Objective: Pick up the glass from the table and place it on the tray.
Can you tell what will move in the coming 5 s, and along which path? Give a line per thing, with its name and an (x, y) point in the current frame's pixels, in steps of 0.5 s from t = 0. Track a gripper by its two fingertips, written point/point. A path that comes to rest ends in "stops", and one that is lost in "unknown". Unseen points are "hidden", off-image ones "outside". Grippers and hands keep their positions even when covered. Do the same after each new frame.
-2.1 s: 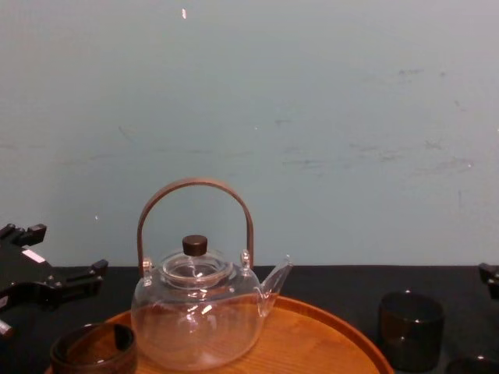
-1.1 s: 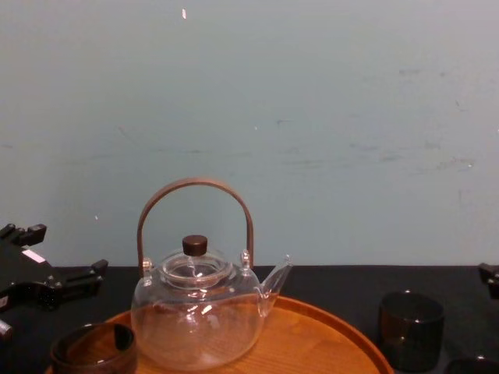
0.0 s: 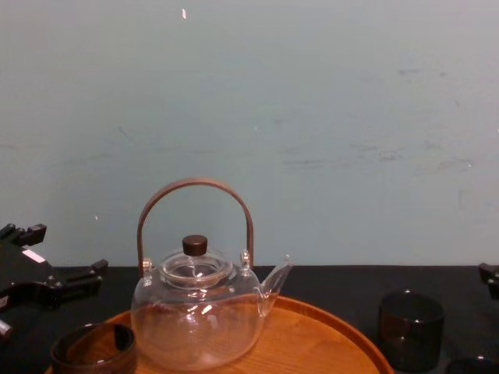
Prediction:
right gripper: (481, 271)/(497, 243) (469, 281)/(497, 252) (459, 291)/(497, 261) (458, 319)/(497, 287) (456, 346)/(497, 313) outside outside outside outside outside outside

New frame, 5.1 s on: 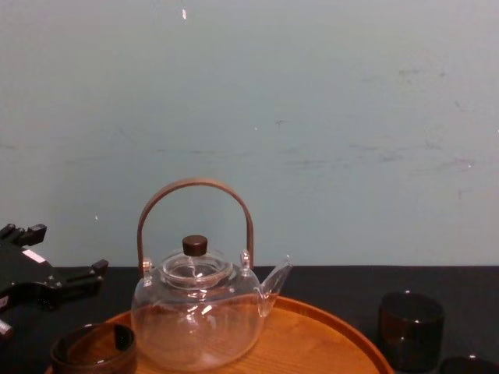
dark tinted glass: (470, 367) (469, 366) (469, 366) (455, 359) (398, 351) (334, 357) (297, 363) (286, 366) (284, 368) stops
right gripper: outside outside outside (419, 372)/(463, 362) (359, 372)/(403, 343) (298, 372)/(342, 357) (262, 372)/(307, 370) outside outside outside outside

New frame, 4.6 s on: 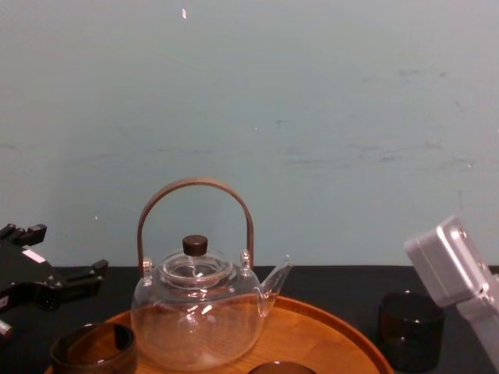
right gripper: outside outside (269, 372)/(324, 341) (313, 352)/(366, 304) (377, 347)/(429, 306) (436, 343)/(483, 309) (466, 340)/(497, 308) (450, 333)/(487, 304) (434, 327)/(478, 300) (418, 321)/(467, 296) (404, 319)/(451, 294)

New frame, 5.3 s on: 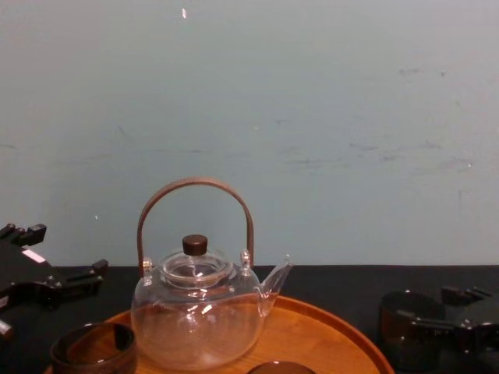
dark tinted glass: (411, 331) (409, 331) (408, 331) (408, 331) (408, 331) (407, 331) (407, 331) (398, 324) (389, 317) (380, 310) (356, 316)
right gripper: (398, 320)/(444, 295) (390, 324)/(435, 299) (389, 324)/(435, 299) (388, 324)/(434, 299) (387, 323)/(432, 299) (387, 323)/(431, 300) (387, 323)/(430, 301) (379, 316)/(421, 293) (371, 309)/(412, 285) (363, 302)/(404, 277) (340, 309)/(379, 283)

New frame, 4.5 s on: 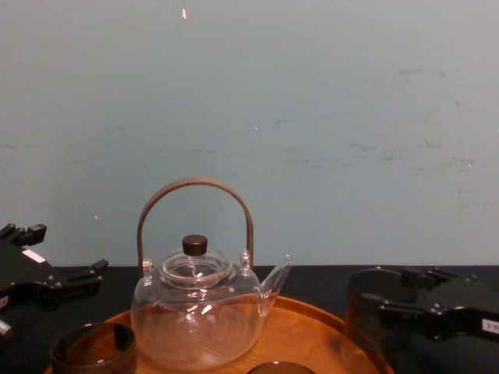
dark tinted glass: (380, 310) (356, 316) (334, 322) (324, 328) (322, 330) (320, 335) stops
right gripper: (363, 302)/(404, 277) (340, 309)/(379, 283) (318, 315)/(356, 288) (308, 321)/(346, 292) (306, 322)/(345, 293) (308, 321)/(350, 290) (320, 308)/(361, 275) (357, 290)/(401, 257) (409, 290)/(455, 259) (427, 292)/(473, 262) (428, 293)/(476, 263)

